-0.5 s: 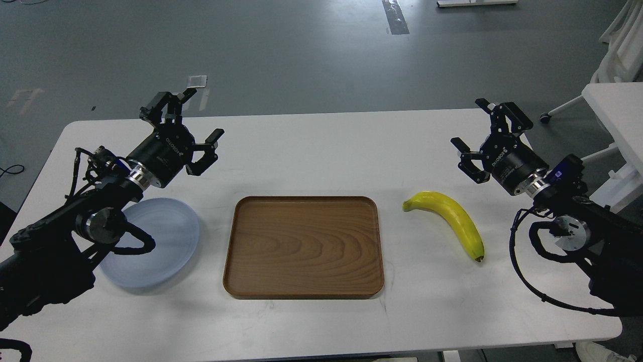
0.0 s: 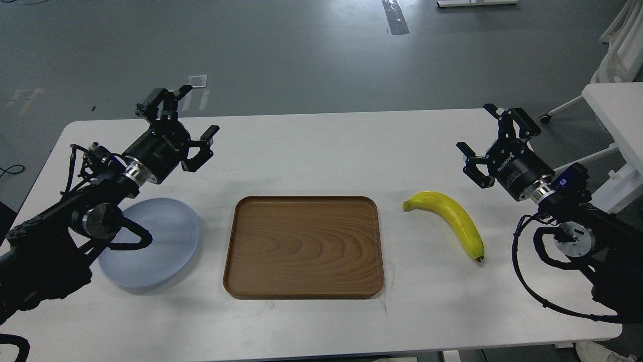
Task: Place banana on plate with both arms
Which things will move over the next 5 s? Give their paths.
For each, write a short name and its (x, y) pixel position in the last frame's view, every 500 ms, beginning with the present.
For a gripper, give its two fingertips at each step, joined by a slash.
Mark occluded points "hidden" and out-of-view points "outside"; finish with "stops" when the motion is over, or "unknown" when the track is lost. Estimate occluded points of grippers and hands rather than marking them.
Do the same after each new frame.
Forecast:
light blue plate: (149, 242) (149, 242) (149, 242) (149, 242) (149, 242) (180, 236) (231, 225) (282, 217) (309, 241) stops
robot's left gripper: (185, 85)/(212, 122) (191, 70)/(197, 106) (164, 201)/(134, 191) (134, 222)/(104, 218) (113, 238)/(95, 237) (104, 238)/(104, 238) (132, 181)/(132, 181) (249, 184)/(249, 184) (281, 211)/(281, 211) (288, 215)/(270, 203) (299, 124)/(276, 138)
robot's right gripper: (490, 104)/(463, 139) (484, 104)/(458, 140) (482, 103)/(456, 139) (477, 102)/(451, 137) (477, 101)/(451, 137) (476, 99)/(450, 135) (476, 97)/(450, 133) (477, 99)/(451, 135) (476, 102)/(451, 137) stops

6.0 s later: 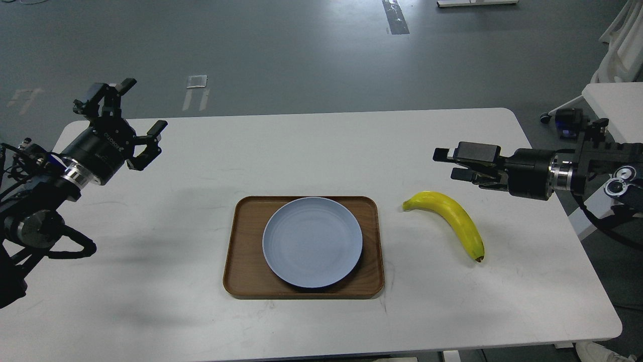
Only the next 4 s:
yellow banana: (450, 218) (450, 218) (450, 218) (449, 219) (428, 171) (337, 211) (325, 229) (318, 231) (318, 231)
robot's left gripper: (128, 79)/(160, 117) (121, 78)/(152, 116) (124, 78)/(154, 116) (118, 76)/(149, 115) (116, 75)/(147, 114) (108, 70)/(141, 109) (106, 69)/(139, 108) (106, 69)/(139, 108) (122, 76)/(154, 114)
robot's right gripper: (440, 141)/(450, 166) (442, 192)/(471, 179) (437, 215)/(465, 198) (444, 220)/(449, 218) (435, 172)/(436, 172) (338, 200)/(339, 199) (319, 230)/(334, 219) (322, 158)/(352, 154) (415, 89)/(411, 125)

